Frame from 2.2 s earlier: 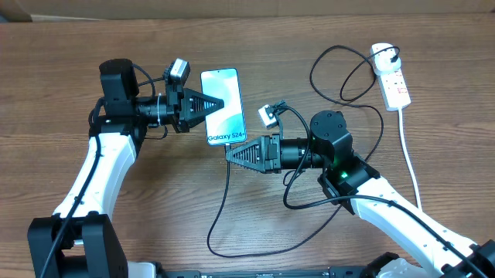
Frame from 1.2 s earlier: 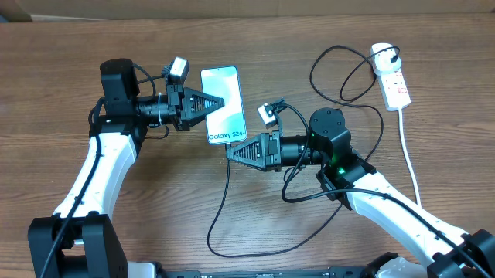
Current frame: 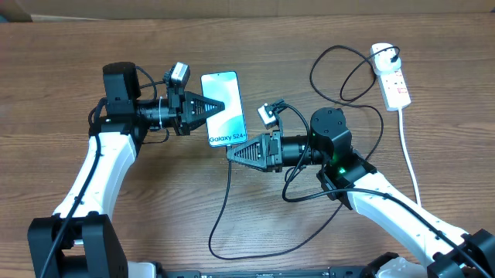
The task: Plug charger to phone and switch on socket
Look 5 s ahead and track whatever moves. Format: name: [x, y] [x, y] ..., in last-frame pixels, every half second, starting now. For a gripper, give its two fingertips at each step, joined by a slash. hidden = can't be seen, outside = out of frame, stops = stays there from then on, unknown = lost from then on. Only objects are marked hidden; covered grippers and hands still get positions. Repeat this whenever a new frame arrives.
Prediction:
Galaxy smartphone: [224, 109] [226, 109] [226, 109] [227, 112] [212, 108] [218, 117] [225, 126] [233, 132] stops
robot's left gripper: [224, 109]/[224, 109] [226, 109]/[226, 109] [226, 110]/[226, 110] [226, 111]/[226, 111] [208, 104]/[208, 104] [206, 125]/[206, 124] [222, 124]/[223, 124] [236, 132]/[236, 132] [237, 129]/[238, 129] [233, 129]/[238, 127] [224, 132]/[232, 128]
robot's right gripper: [230, 153]/[230, 153] [230, 154]/[230, 154] [231, 152]/[231, 152] [236, 135]/[239, 140] [236, 135]/[247, 149] [242, 149]/[263, 156] [251, 150]/[276, 157] stops

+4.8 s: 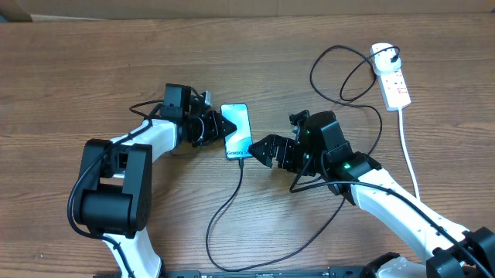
robot's left gripper: [228, 133]/[234, 129] [211, 133]/[218, 128] [158, 122]/[174, 117] [121, 157]/[165, 153] [123, 171]/[167, 167] stops
robot's right gripper: [252, 150]/[278, 157] [252, 150]/[278, 157] [273, 135]/[307, 144] [385, 79]/[424, 103] [413, 61]/[444, 87] [432, 48]/[465, 70] [418, 65]/[449, 84] [407, 74]/[437, 92] [405, 72]/[432, 92] stops

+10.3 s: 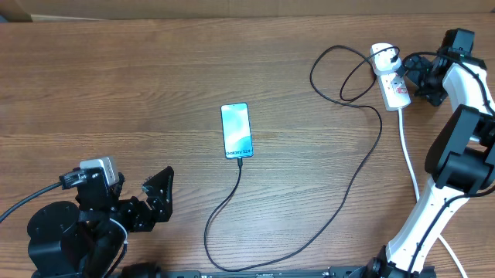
robot's right gripper: [401, 72]/[426, 93] [401, 73]/[426, 93] [400, 73]/[426, 93] [400, 73]/[426, 93] [398, 75]/[424, 95] [395, 78]/[421, 99] [432, 58]/[465, 87] [430, 106]/[472, 136] [404, 168]/[445, 196] [404, 168]/[444, 195] [378, 161]/[420, 172]

